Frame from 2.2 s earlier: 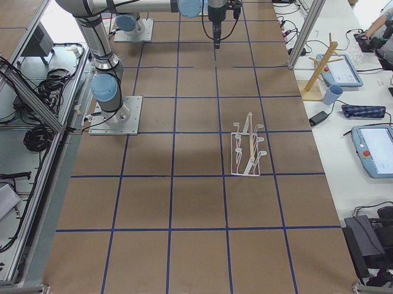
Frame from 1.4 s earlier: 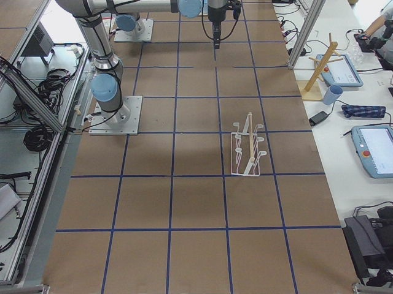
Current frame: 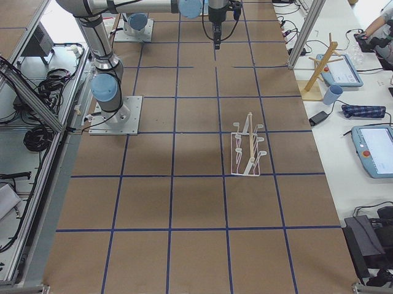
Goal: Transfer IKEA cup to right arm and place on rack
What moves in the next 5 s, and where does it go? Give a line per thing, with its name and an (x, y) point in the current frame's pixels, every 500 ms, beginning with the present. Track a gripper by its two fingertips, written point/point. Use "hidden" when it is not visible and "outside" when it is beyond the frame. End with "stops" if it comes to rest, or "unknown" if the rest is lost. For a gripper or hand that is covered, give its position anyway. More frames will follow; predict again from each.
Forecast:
robot's left gripper: outside outside outside outside outside outside outside/(205, 1) (210, 0)/(204, 3) (209, 2)/(205, 4) (207, 3)/(207, 3) outside

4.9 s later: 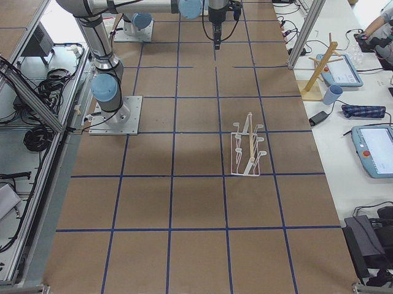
robot's left gripper: (209, 1)/(209, 1) outside (220, 1)/(219, 1) (219, 0)/outside (221, 3)/(222, 2) (223, 3)/(223, 3) (221, 1)/(221, 0) outside outside outside outside
robot's right gripper: (217, 37)/(217, 49) (220, 37)/(219, 50) (219, 32)/(218, 48) (221, 16)/(220, 37) outside/(219, 16) outside/(217, 8) outside/(221, 9) outside/(224, 8) outside/(225, 7) outside/(227, 4) outside/(226, 3)

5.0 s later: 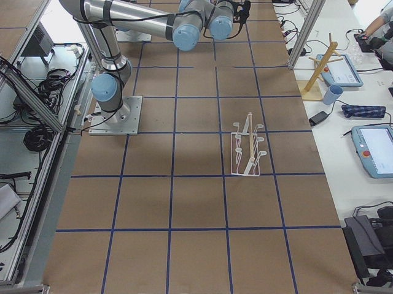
light blue cup: hidden hidden hidden hidden hidden hidden (223, 77) (228, 94) (234, 112) (235, 118) (235, 123)
robot's left gripper: outside outside (221, 3)/outside (219, 6)/outside (216, 5)/outside outside outside outside outside stops
robot's right gripper: outside/(226, 3) outside/(225, 3) outside outside/(227, 1) outside/(224, 10) (223, 29)/(222, 43) (227, 65)/(227, 76) (235, 93)/(234, 104) (240, 104)/(238, 115) (239, 110)/(237, 121) (240, 114)/(239, 125)

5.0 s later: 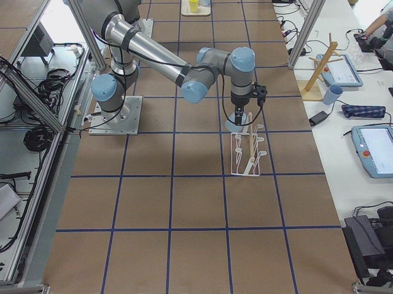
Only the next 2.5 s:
robot's right gripper: (240, 114)/(239, 125) (243, 114)/(241, 127) (243, 108)/(241, 123) (230, 82)/(228, 97) (218, 50)/(218, 64) (218, 36)/(218, 49)

